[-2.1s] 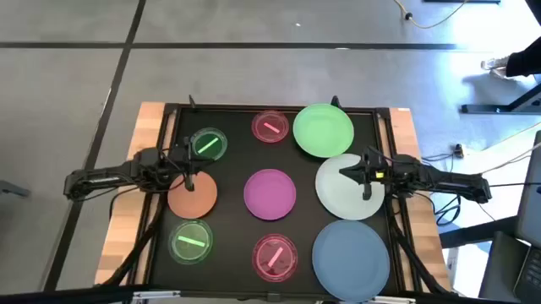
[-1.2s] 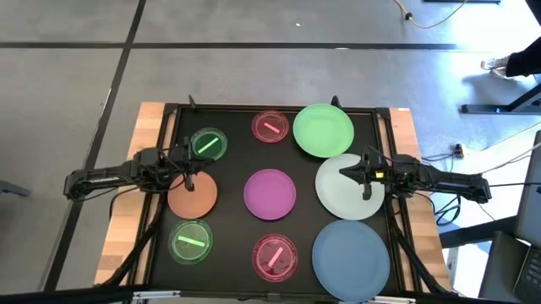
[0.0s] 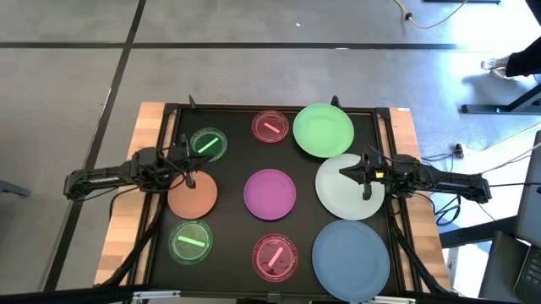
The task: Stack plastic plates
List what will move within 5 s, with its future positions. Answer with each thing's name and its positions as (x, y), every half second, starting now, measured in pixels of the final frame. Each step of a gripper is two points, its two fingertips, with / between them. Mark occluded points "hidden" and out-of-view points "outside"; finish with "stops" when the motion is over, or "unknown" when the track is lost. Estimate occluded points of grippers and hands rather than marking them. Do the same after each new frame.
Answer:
left gripper: (213, 155)/(213, 157) (207, 147)/(207, 149) (215, 149)/(215, 151) (232, 155)/(232, 157) (267, 161)/(267, 163) (298, 161)/(298, 165) (315, 182)/(312, 189) (325, 214)/(320, 223) (329, 224)/(322, 234) (327, 226)/(320, 236) (325, 229)/(321, 235)
right gripper: (339, 170)/(339, 171) (340, 164)/(340, 165) (340, 164)/(340, 165) (355, 149)/(354, 151) (359, 146)/(358, 147) (361, 145)/(360, 146) (361, 145)/(360, 146) (357, 146)/(356, 148) (353, 145)/(352, 147) stops

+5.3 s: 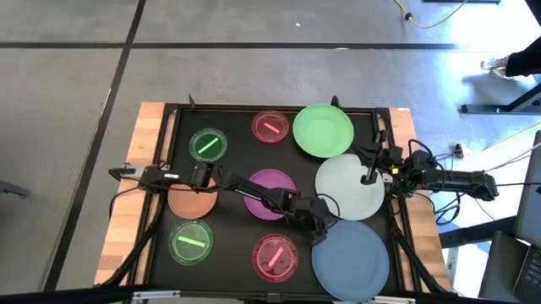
blue plate: (351, 261) (332, 269) (332, 269) (342, 249) (348, 212) (350, 183) (350, 184) (350, 188) stops
translucent red plate: (275, 258) (263, 255) stops
left gripper: (324, 231)/(321, 235) (318, 231)/(316, 235) (318, 232)/(316, 236) (327, 209)/(325, 213) (332, 176)/(331, 179) (333, 151)/(333, 155) (334, 152)/(334, 157) (327, 150)/(324, 159) (316, 148)/(313, 159) (310, 146)/(308, 157) (308, 148)/(307, 154)
right gripper: (353, 145)/(352, 147) (353, 145)/(352, 147) (355, 142)/(354, 144) (357, 143)/(356, 145) (359, 142)/(358, 144) (361, 140)/(360, 142) stops

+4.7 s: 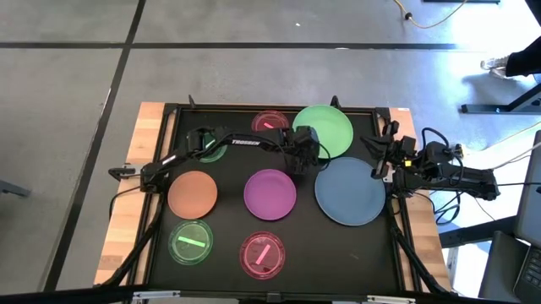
light green plate: (323, 131) (322, 132) (318, 130) (336, 160) (352, 186) stops
left gripper: (309, 146)/(308, 156) (308, 149)/(307, 153) (306, 149)/(305, 152) (317, 172)/(316, 175) (326, 192)/(324, 195) (325, 191)/(322, 196) (316, 190)/(311, 200) (288, 193)/(284, 203) (270, 196)/(270, 204) (262, 191)/(262, 199) (253, 186)/(253, 193)
right gripper: (361, 137)/(360, 139) (360, 137)/(359, 139) (360, 137)/(359, 139) (360, 137)/(359, 139) (360, 137)/(359, 138) (359, 136)/(358, 138) (357, 139)/(356, 140) (351, 144)/(350, 146) (313, 158)/(313, 160) (285, 185)/(287, 191) (277, 199)/(281, 208)

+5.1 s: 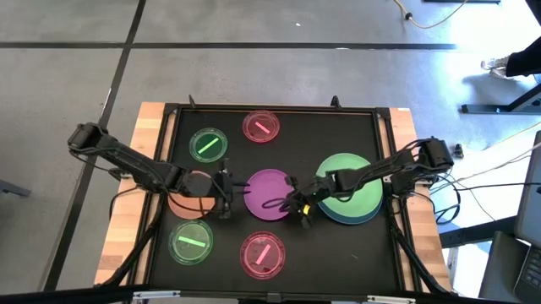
purple plate: (270, 194) (270, 194) (270, 194) (273, 189) (277, 184) (285, 180) (310, 183) (335, 185) (345, 186) (346, 187) (341, 187)
right gripper: (276, 201)/(281, 210) (281, 196)/(287, 206) (282, 194)/(289, 204) (286, 194)/(291, 202) (289, 194)/(292, 200) (296, 194)/(298, 198) (317, 194)/(319, 198) (338, 194)/(341, 198) (346, 188)/(350, 193) (343, 182)/(346, 187) (337, 179)/(339, 184)

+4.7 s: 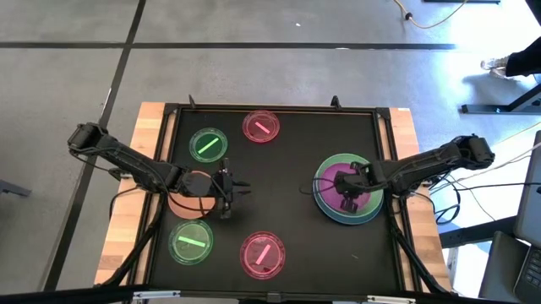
blue plate: (347, 190) (343, 191) (322, 191) (305, 186) (298, 185) (291, 184) stops
light green plate: (347, 185) (340, 186) (317, 187) (300, 181) (294, 181) (287, 180) stops
purple plate: (346, 187) (334, 188) (312, 189) (297, 183) stops
left gripper: (251, 184)/(251, 192) (251, 184)/(251, 192) (251, 184)/(251, 192) (251, 184)/(251, 192) (251, 184)/(251, 192) (251, 184)/(251, 192) (252, 182)/(252, 190) (262, 187)/(263, 199) (227, 189)/(234, 198) (211, 190)/(219, 198) (207, 191)/(213, 199)
right gripper: (341, 180)/(343, 186) (332, 179)/(334, 184) (313, 180)/(314, 185) (298, 174)/(299, 180) (294, 172)/(296, 180) (291, 171)/(293, 180) (294, 180)/(295, 189) (298, 194)/(300, 198) (301, 189)/(302, 192) stops

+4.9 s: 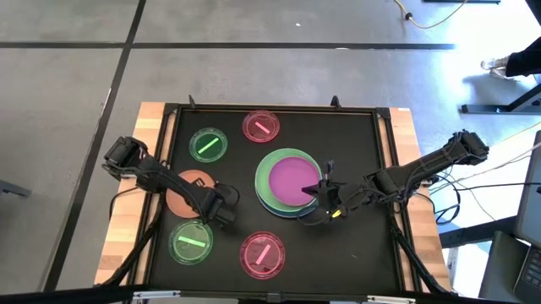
orange plate: (190, 193) (203, 187) (216, 180) (252, 179) (291, 182) (289, 178) (286, 175) (284, 174) (285, 179) stops
left gripper: (205, 192)/(212, 199) (211, 191)/(216, 196) (217, 190)/(221, 193) (243, 191)/(245, 193) (274, 193)/(275, 195) (273, 188)/(275, 191) (270, 185)/(272, 188) (268, 184)/(271, 188) (274, 190)/(275, 198) (252, 176)/(253, 186) (230, 160)/(233, 168)

